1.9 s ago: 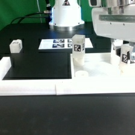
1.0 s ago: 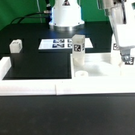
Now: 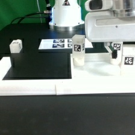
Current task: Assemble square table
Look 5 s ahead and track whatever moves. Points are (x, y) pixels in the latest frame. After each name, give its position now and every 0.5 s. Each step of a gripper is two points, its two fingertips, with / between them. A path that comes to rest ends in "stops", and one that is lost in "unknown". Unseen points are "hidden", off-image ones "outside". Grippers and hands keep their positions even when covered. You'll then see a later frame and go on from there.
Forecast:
white table leg: (128, 58) (126, 59) (125, 59) (125, 59) (126, 59) (129, 60) (129, 59) stops
white square tabletop: (102, 68) (101, 68) (101, 68) (101, 68) (101, 67) (101, 64) (101, 66) (101, 68) stops
gripper: (118, 58)/outside (123, 59)/outside (120, 60)/(132, 60) (124, 59)/(132, 62) (125, 59)/(132, 62) (133, 59)/outside (130, 58)/outside (128, 57)/outside (125, 57)/outside (121, 59)/outside (118, 58)/outside

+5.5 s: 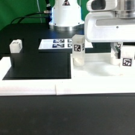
gripper: (122, 58)/(134, 58) (127, 58)/outside (131, 58)/outside (124, 58)/outside (118, 59)/outside (120, 60)/outside (123, 59)/(134, 61) (129, 59)/(133, 63) (131, 59)/(130, 64) (130, 58)/(128, 66) (132, 45)/(131, 52)

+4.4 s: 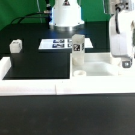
gripper: (130, 58)/(128, 65) (132, 50)/(131, 59) (131, 42)/(130, 49) (131, 42)/(130, 49) (112, 37)/(120, 41) (94, 34)/(111, 35) (70, 30)/(91, 27) (38, 29)/(60, 26) (32, 34)/(53, 31) (14, 35)/(32, 31) (17, 40)/(34, 35)

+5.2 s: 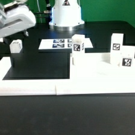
white table leg: (16, 46) (16, 46) (16, 46) (16, 46) (16, 46) (16, 46) (16, 46) (18, 43) (21, 36) (29, 25) (28, 24)
gripper: (7, 42)/(24, 36) (5, 43)/(21, 37) (2, 44)/(18, 40) (2, 45)/(19, 40) (9, 48)/(25, 45) (13, 48)/(21, 46) (13, 48)/(20, 46) (13, 41)/(20, 39) (15, 36)/(22, 34) (27, 23)/(35, 21) (24, 25)/(32, 22)

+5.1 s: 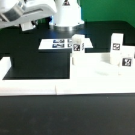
white table leg: (28, 24) (40, 25) (52, 27) (64, 31) (69, 36) (79, 47) (84, 54) (83, 55) (82, 57) (82, 58) (82, 60)
gripper: (23, 26)/(32, 24) (38, 20)/(48, 18) (38, 23)/(49, 22) (65, 29)/(77, 29) (63, 31)/(76, 31) (74, 45)/(86, 45) (79, 51)/(92, 51) (77, 52)/(90, 52) (76, 53)/(88, 53) (76, 55)/(89, 55) (76, 58)/(89, 58)

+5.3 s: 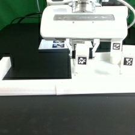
gripper: (76, 58)/(89, 58) (69, 58)/(96, 59) (69, 58)/(96, 59) (69, 49)/(97, 48) (71, 53)/(98, 52) (68, 54)/(95, 53) (76, 54)/(87, 55) (76, 54)/(81, 57) (75, 54)/(77, 58) (74, 53)/(93, 57) (71, 56)/(98, 56)

